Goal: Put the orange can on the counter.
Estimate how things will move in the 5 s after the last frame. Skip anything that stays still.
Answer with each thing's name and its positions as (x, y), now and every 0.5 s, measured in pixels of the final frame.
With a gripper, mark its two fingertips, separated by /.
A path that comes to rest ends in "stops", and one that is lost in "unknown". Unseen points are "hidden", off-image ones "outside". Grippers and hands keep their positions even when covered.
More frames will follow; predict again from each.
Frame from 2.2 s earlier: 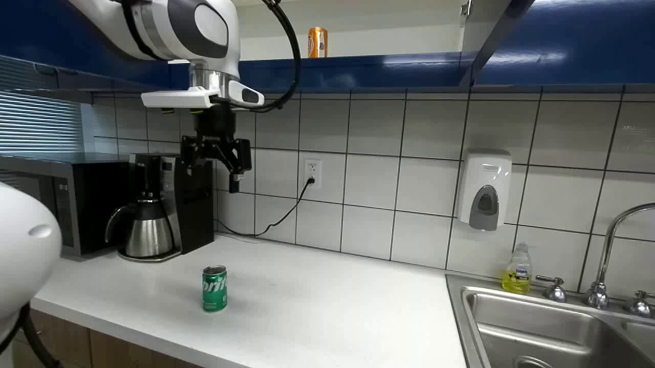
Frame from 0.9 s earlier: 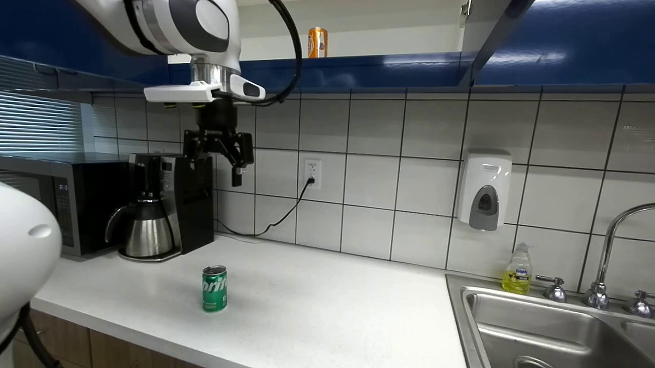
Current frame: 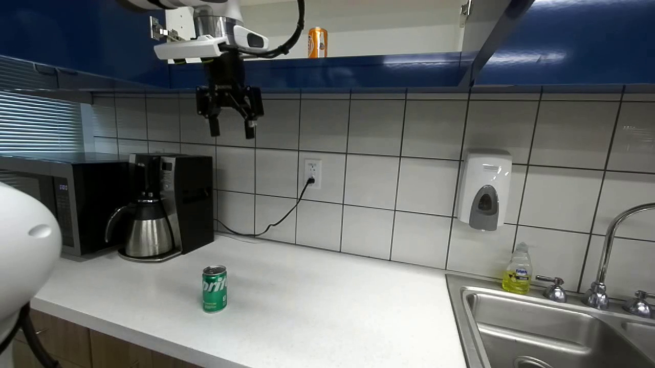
gripper: (251, 138)/(218, 137) (256, 106)/(224, 106) (258, 76)/(227, 78) (265, 53)/(234, 55) (273, 39)/(243, 41) (287, 41)/(259, 43) (301, 41)/(275, 44) (313, 45)/(288, 48) (321, 45)/(297, 49) (326, 45)/(302, 49) (328, 48)/(305, 52)

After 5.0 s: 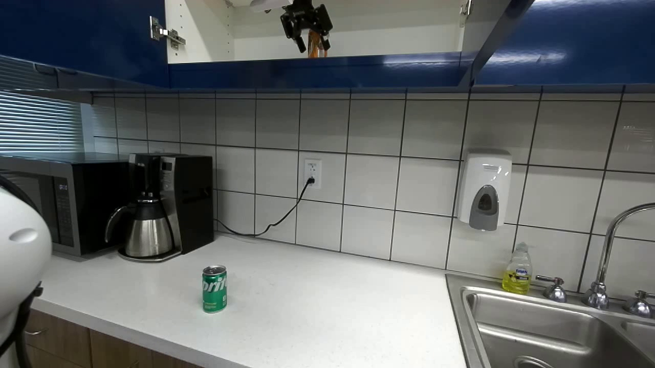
orange soda can: (317, 45) (316, 45) (314, 46) (312, 46) (308, 46) (300, 45) (289, 37) (280, 39) (277, 68) (278, 107) (282, 148)
gripper: (328, 48)/(305, 52) (327, 50)/(305, 53) (326, 56)/(304, 58) (323, 60)/(309, 62) (322, 60)/(308, 62) (312, 57)/(297, 59) (301, 41)/(286, 44) (291, 41)/(275, 45) (288, 72)/(272, 74) (290, 119)/(275, 120) (289, 146)/(274, 146)

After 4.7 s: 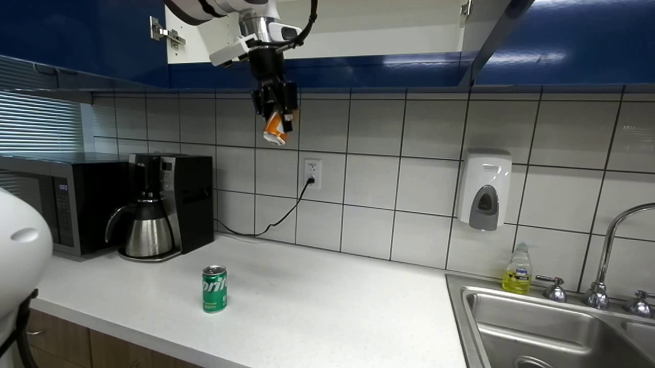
orange soda can: (278, 125) (286, 168) (294, 211) (295, 250) (298, 274) (302, 272) stops
gripper: (289, 131)/(273, 132) (291, 164)/(275, 163) (304, 217)/(288, 214) (306, 264)/(291, 258) (308, 281)/(292, 276) (314, 279)/(299, 274) (313, 284)/(298, 278) (314, 284)/(296, 277) (316, 283)/(294, 276) (308, 278)/(284, 270) (294, 282)/(265, 275)

